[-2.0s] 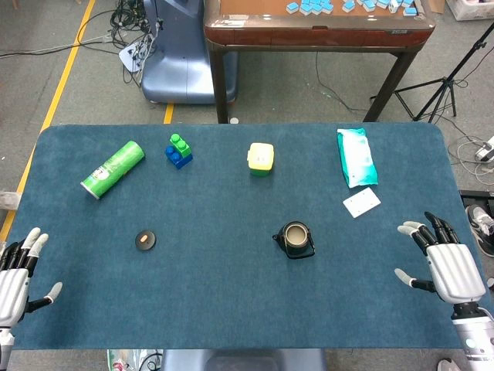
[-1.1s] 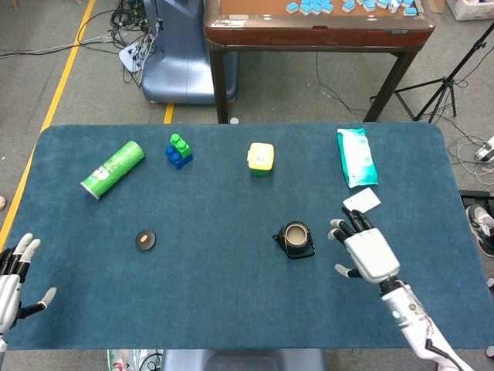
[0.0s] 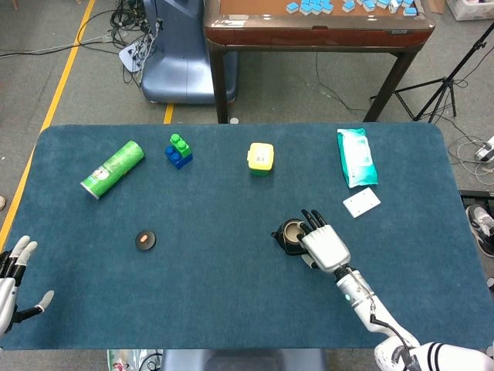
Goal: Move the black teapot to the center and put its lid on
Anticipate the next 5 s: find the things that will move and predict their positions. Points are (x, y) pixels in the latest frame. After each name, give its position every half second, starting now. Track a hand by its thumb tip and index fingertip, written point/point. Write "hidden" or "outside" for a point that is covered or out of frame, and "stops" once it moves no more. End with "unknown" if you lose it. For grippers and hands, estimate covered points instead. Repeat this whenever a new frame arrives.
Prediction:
black teapot: (293, 237) (293, 237) (280, 246) (251, 223) (230, 220) (217, 221) stops
left robot hand: (52, 291)/(36, 243) (52, 293)/(35, 243) (51, 294)/(34, 245) (44, 298)/(26, 249) (39, 302)/(20, 254) (35, 305)/(15, 257) (35, 306)/(15, 258) (36, 306)/(17, 257) (39, 303)/(20, 254) (44, 293)/(29, 245) (64, 277)/(57, 230)
right robot hand: (303, 256)/(299, 238) (299, 249)/(296, 232) (279, 231)/(276, 217) (248, 217)/(246, 204) (224, 209)/(222, 196) (210, 208)/(209, 196) (208, 211)/(207, 198) (210, 217)/(205, 192) (224, 226)/(213, 184) (271, 228)/(258, 184) (331, 237)/(326, 195)

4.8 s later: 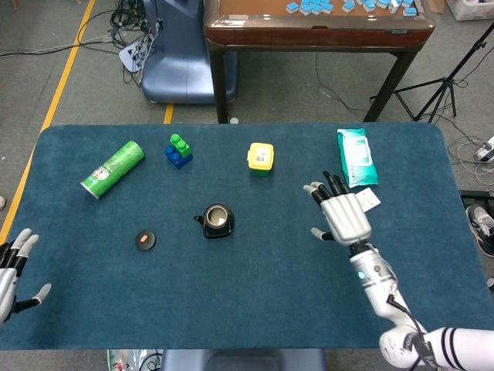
round black teapot lid: (145, 240) (145, 240) (145, 240) (145, 240) (145, 240) (145, 240) (145, 240) (145, 239) (142, 237) (148, 230) (171, 220)
left robot hand: (49, 284)/(37, 236) (86, 265)/(86, 223) (113, 259)/(119, 223) (137, 254)/(147, 225) (142, 254)/(150, 228) (143, 253)/(151, 228) (144, 252)/(151, 228) (145, 251)/(151, 228) (143, 248)/(147, 226) (148, 243)/(154, 219) (171, 233)/(180, 209)
right robot hand: (312, 230)/(304, 187) (360, 249)/(360, 206) (372, 252)/(375, 210) (384, 255)/(389, 213) (389, 256)/(395, 213) (393, 256)/(400, 214) (396, 256)/(405, 214) (399, 256)/(409, 215) (399, 256)/(408, 215) (397, 256)/(405, 215) (396, 257)/(404, 216)

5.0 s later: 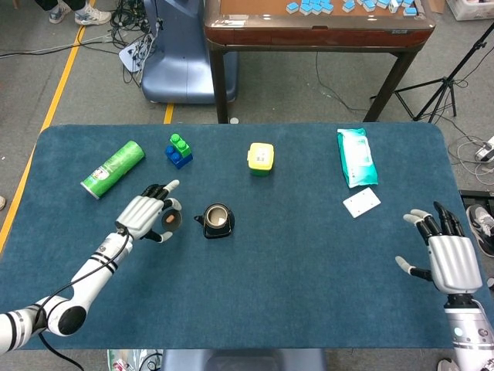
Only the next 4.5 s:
round black teapot lid: (171, 220) (192, 215) (203, 212) (213, 213) (215, 213) stops
left robot hand: (171, 233)/(180, 209) (191, 228)/(200, 204) (203, 225)/(211, 201) (211, 225)/(220, 202) (212, 225)/(222, 202) (212, 224)/(225, 192) (210, 220)/(223, 182) (168, 211)/(165, 171) (125, 246)/(115, 205) (91, 274)/(75, 232)
right robot hand: (396, 257)/(404, 216) (399, 259)/(408, 218) (402, 260)/(410, 219) (403, 259)/(411, 219) (405, 260)/(414, 219) (406, 259)/(415, 219) (407, 257)/(416, 217) (403, 257)/(411, 216) (398, 263)/(402, 222) (394, 268)/(395, 227)

